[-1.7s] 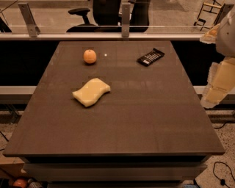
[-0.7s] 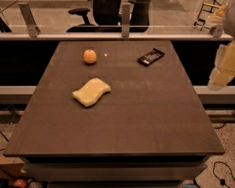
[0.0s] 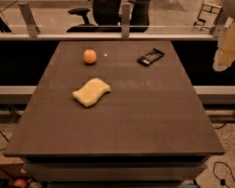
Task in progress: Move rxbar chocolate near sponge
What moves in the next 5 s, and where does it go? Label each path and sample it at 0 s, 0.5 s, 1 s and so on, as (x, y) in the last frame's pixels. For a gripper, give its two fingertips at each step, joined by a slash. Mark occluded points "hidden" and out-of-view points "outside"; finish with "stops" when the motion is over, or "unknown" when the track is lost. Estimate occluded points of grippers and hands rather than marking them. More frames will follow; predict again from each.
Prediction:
robot gripper: (206, 1)/(218, 69) (201, 0)/(217, 58) (192, 3)/(207, 53) (184, 7)/(199, 52) (184, 7)/(199, 51) (179, 4)/(199, 49) (171, 7)/(196, 48) (162, 12)/(189, 48) (155, 17)/(185, 48) (156, 19)/(187, 48) (156, 22)/(185, 53)

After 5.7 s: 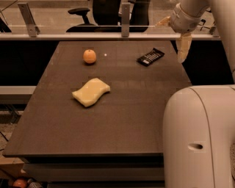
robot gripper: (156, 26)/(180, 62) (150, 32)/(174, 68) (146, 38)/(169, 73) (144, 42)/(166, 76) (144, 43)/(165, 73) (143, 44)/(164, 71) (142, 45)/(164, 72) (140, 46)/(164, 73) (140, 48)/(166, 73) (139, 49)/(168, 72) (140, 53)/(169, 71)

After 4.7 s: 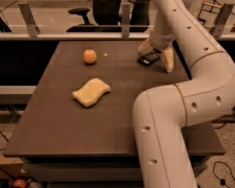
black chocolate RXBAR: (151, 57) (151, 57) (151, 57) (156, 58) (163, 60) stops
robot gripper: (139, 50)/(169, 72) (141, 53)/(169, 71) (142, 54)/(168, 69) (148, 57)/(164, 68) (152, 59)/(162, 66) stops

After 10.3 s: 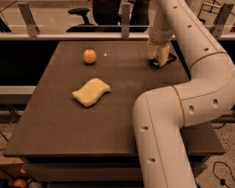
robot gripper: (151, 58)/(161, 66) (151, 58)/(161, 66) (151, 58)/(161, 66) (151, 58)/(161, 66) (151, 58)/(161, 66) (151, 58)/(161, 66) (150, 58)/(161, 66) (150, 58)/(160, 66) (146, 55)/(160, 65) (141, 42)/(169, 63) (140, 33)/(174, 58)

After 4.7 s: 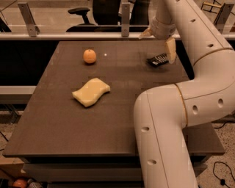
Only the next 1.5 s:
robot gripper: (140, 38)/(171, 62) (141, 31)/(176, 57) (143, 25)/(181, 54) (144, 21)/(185, 52)

